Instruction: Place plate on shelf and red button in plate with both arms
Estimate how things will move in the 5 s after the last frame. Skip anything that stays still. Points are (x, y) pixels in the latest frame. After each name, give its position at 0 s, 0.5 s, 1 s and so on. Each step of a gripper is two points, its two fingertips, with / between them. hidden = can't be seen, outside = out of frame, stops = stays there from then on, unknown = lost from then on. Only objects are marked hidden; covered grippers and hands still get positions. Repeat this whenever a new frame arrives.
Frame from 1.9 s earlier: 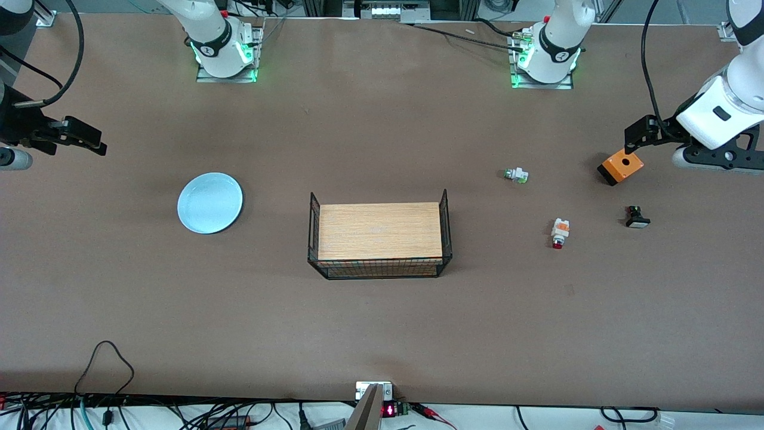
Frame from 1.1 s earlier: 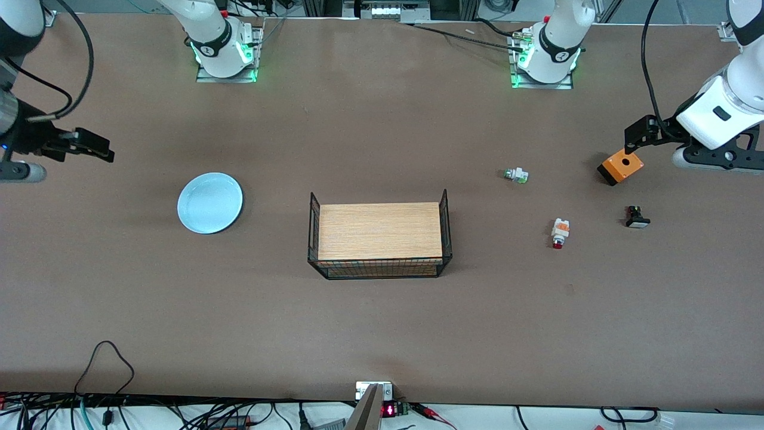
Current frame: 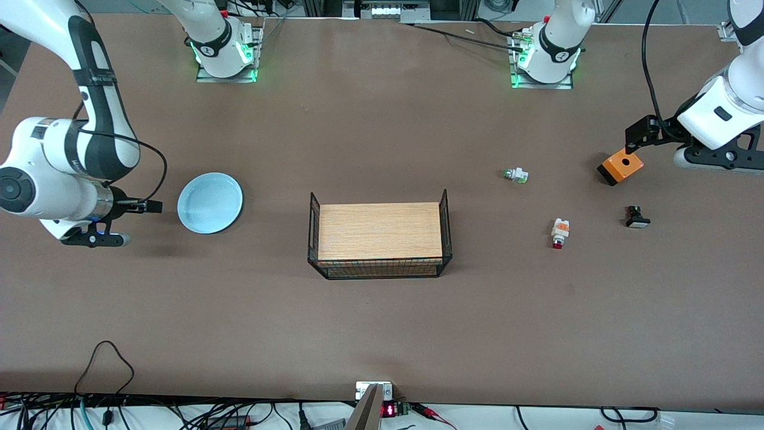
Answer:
light blue plate: (210, 202) (210, 202) (210, 202) (209, 201) (208, 195) (201, 192) (220, 185) (283, 174) (340, 184) (362, 199) (370, 217)
robot's right gripper: (122, 206)/(157, 209) (146, 201)/(178, 203) (159, 199)/(189, 197) (173, 199)/(184, 198) (175, 196)/(177, 196) (161, 190)/(162, 190) (182, 169)/(182, 169) (251, 145)/(252, 145) (314, 155)/(315, 156) (333, 170)/(334, 171) (344, 190)/(345, 191)

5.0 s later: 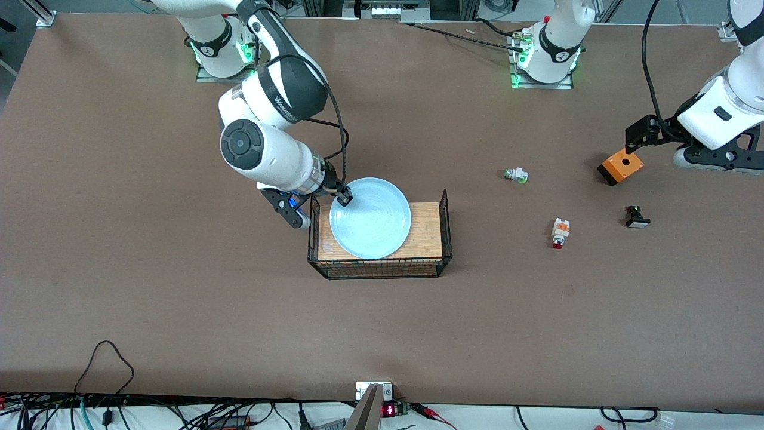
red button with white body: (560, 233) (560, 233) (560, 233) (560, 233) (560, 233) (559, 233) (531, 225) (484, 211) (435, 201) (383, 220) (381, 220)
robot's left gripper: (628, 150)/(676, 154) (629, 150)/(676, 154) (599, 152)/(642, 157) (576, 195)/(613, 203) (548, 218)/(580, 229) (548, 227)/(572, 236) (549, 225)/(562, 231) (525, 207)/(540, 216) (420, 186)/(436, 194) (372, 208)/(387, 215) (373, 211)/(388, 217)
robot's right gripper: (344, 190)/(345, 191) (345, 192)/(354, 201) (319, 176)/(345, 199) (220, 186)/(258, 199) (103, 192)/(146, 197) (59, 179)/(106, 181) (60, 163)/(106, 165) stops

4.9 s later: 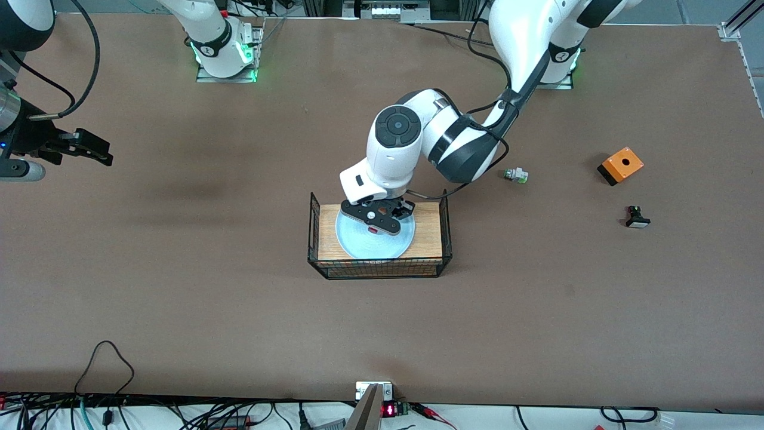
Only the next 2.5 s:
robot's left gripper: (372, 210)/(387, 216) (367, 208)/(399, 221) (439, 193)/(483, 202) (564, 187)/(614, 188) (619, 175)/(667, 178) (623, 159)/(671, 161)

